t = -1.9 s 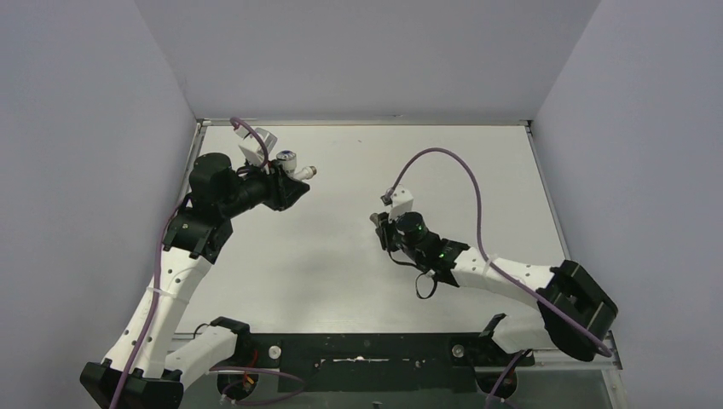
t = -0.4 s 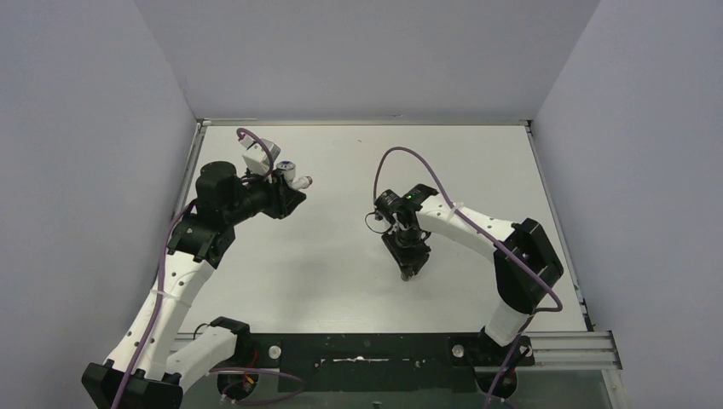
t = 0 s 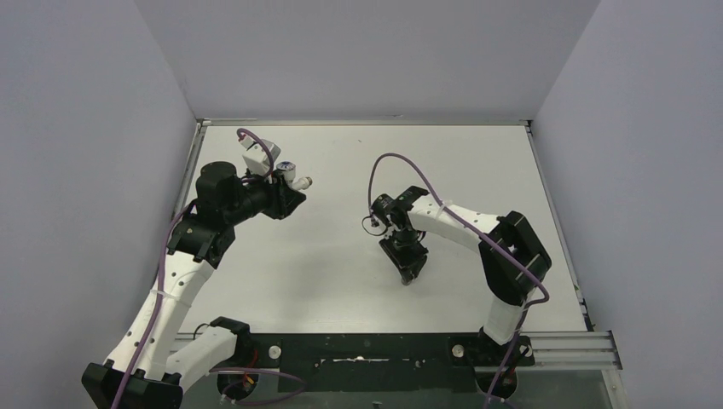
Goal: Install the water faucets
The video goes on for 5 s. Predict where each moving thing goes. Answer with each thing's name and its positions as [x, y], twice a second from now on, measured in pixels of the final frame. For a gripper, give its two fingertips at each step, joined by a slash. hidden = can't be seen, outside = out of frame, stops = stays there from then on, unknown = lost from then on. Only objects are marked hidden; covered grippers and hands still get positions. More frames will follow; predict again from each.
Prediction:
robot's right gripper: [409, 279]/[414, 277] [405, 281]/[414, 275] [398, 263]/[416, 258] [405, 265]/[425, 274] [402, 261]/[419, 275] [401, 269]/[416, 282] [404, 271]/[413, 279] [407, 274]/[412, 277] [405, 254]/[410, 254] [396, 251]/[401, 249] [387, 257]/[391, 255]

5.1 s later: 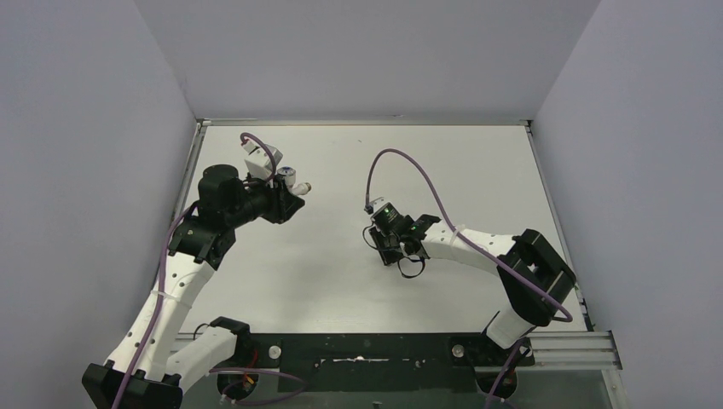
white faucet with chrome knob: [290, 184] [290, 184] [290, 184] [290, 184] [290, 184] [290, 184] [290, 184] [290, 184] [291, 182] [294, 177] [293, 165]
small metal pipe fitting: hidden hidden hidden [390, 261] [390, 261] [390, 261] [390, 261] [390, 261] [394, 243] [403, 206] [407, 193]
robot's left gripper: [297, 197]/[302, 199] [297, 197]/[302, 199] [297, 197]/[302, 199] [297, 197]/[302, 199] [297, 196]/[302, 198] [297, 196]/[302, 198] [297, 196]/[302, 198] [297, 196]/[302, 198] [298, 195]/[303, 197] [305, 191]/[310, 192] [313, 178]/[317, 180]
robot's right gripper: [387, 257]/[391, 255] [384, 260]/[395, 254] [384, 261]/[395, 256] [387, 260]/[397, 255] [387, 259]/[394, 254] [387, 260]/[393, 256] [387, 260]/[393, 256] [388, 260]/[392, 258] [387, 247]/[391, 245] [402, 210]/[407, 208] [404, 193]/[408, 190]

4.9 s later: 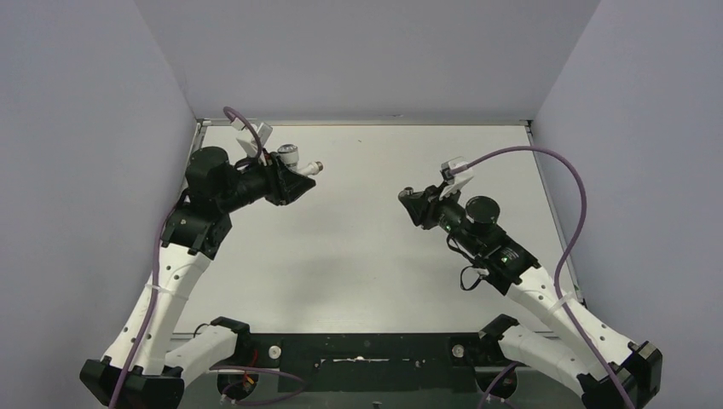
small metal pipe fitting: [408, 194] [404, 184] hidden hidden hidden hidden [395, 261] stops
robot's right gripper: [405, 196]/[410, 194] [402, 188]/[407, 185] [400, 244]/[404, 242] [395, 256]/[399, 255] [395, 260]/[400, 258] [391, 262]/[403, 257] [390, 257]/[404, 252] [391, 261]/[404, 256] stops

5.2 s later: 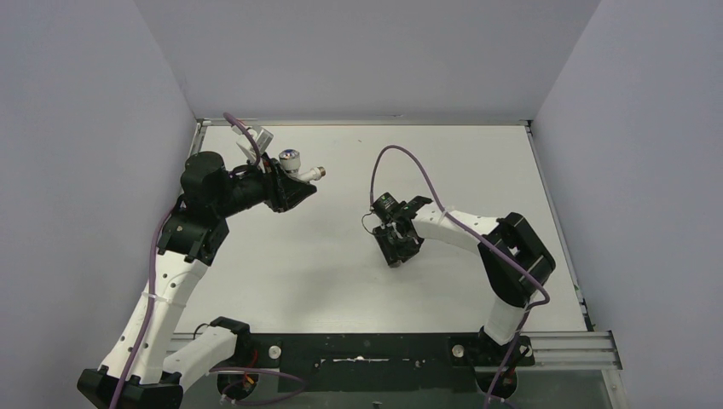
robot's left gripper: [311, 183]/[315, 185] [311, 183]/[315, 185] [311, 183]/[315, 185] [311, 183]/[315, 185] [311, 183]/[315, 185] [311, 183]/[315, 186] [311, 183]/[315, 186] [311, 183]/[315, 185] [315, 182]/[318, 185] [334, 192]/[337, 196] [347, 208]/[348, 214]
robot's right gripper: [394, 264]/[403, 260] [396, 263]/[401, 261] [395, 263]/[403, 260] [394, 263]/[402, 260] [394, 262]/[401, 258] [395, 263]/[403, 259] [397, 262]/[401, 260] [398, 230]/[403, 228] [418, 194]/[423, 191] [406, 195]/[411, 190] [388, 218]/[391, 210]

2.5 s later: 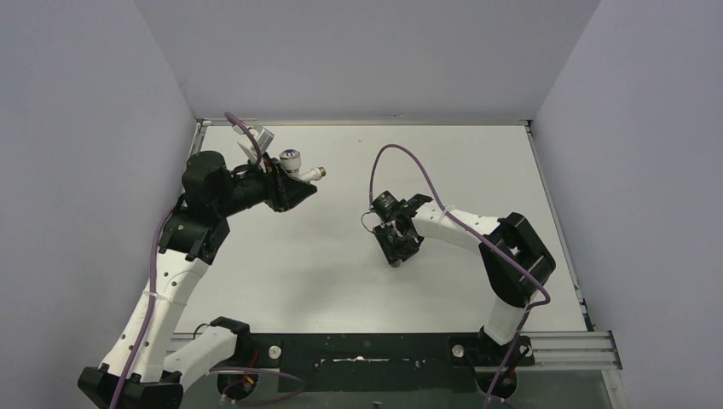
white faucet with chrome knob: [294, 171] [295, 171] [296, 172] [297, 173] [299, 174] [300, 175] [301, 175] [302, 176] stops
small metal pipe fitting: [395, 261] [395, 258] [394, 256] [393, 253] [392, 251] [391, 248] [390, 246] [390, 243] [389, 241] stops
robot's left gripper: [311, 183]/[315, 186] [311, 183]/[315, 186] [311, 183]/[315, 185] [315, 182]/[318, 185] [334, 192]/[337, 196] [347, 208]/[348, 214] [347, 218]/[346, 225] [346, 222]/[344, 229] stops
robot's right gripper: [395, 263]/[403, 259] [397, 262]/[401, 260] [398, 230]/[403, 228] [418, 194]/[423, 191] [406, 195]/[410, 190] [388, 218]/[391, 211] [386, 216]/[388, 208] [379, 221]/[381, 212] [376, 224]/[378, 216] stops

